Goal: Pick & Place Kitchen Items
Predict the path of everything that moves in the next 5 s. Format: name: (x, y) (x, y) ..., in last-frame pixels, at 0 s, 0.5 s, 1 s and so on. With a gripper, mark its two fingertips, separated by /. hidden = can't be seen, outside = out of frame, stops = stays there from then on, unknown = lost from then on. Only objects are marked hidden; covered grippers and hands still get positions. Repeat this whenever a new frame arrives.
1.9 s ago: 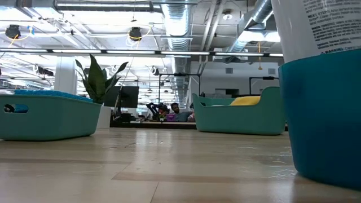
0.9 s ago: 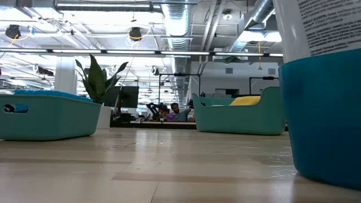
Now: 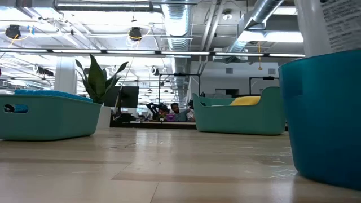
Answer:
white spray bottle with printed label: (344, 25) (346, 37) (357, 43) stops
robot's left gripper: outside outside outside outside outside outside outside outside outside outside (94, 9)/(94, 9)

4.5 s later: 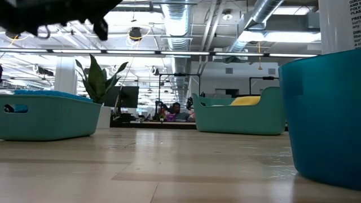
robot's left gripper: outside (94, 9)/(94, 9) (83, 5)/(83, 5) (77, 7)/(77, 7) (82, 21)/(82, 21) (86, 32)/(86, 32) (89, 44)/(88, 44) stops
robot's right gripper: outside outside outside outside outside (156, 30)/(156, 30) (146, 42)/(146, 42) (135, 46)/(135, 46) (132, 38)/(132, 38) (145, 32)/(145, 32) (200, 52)/(200, 52)

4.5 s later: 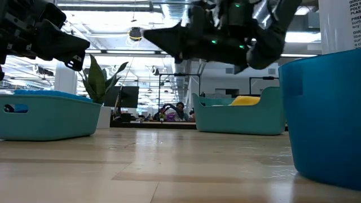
robot's right gripper: (145, 32)/(145, 32) (200, 52)/(200, 52) (240, 60)/(240, 60) (253, 65)/(253, 65) (269, 66)/(269, 66) (291, 48)/(291, 48) (293, 40)/(293, 40) (283, 50)/(283, 50) stops

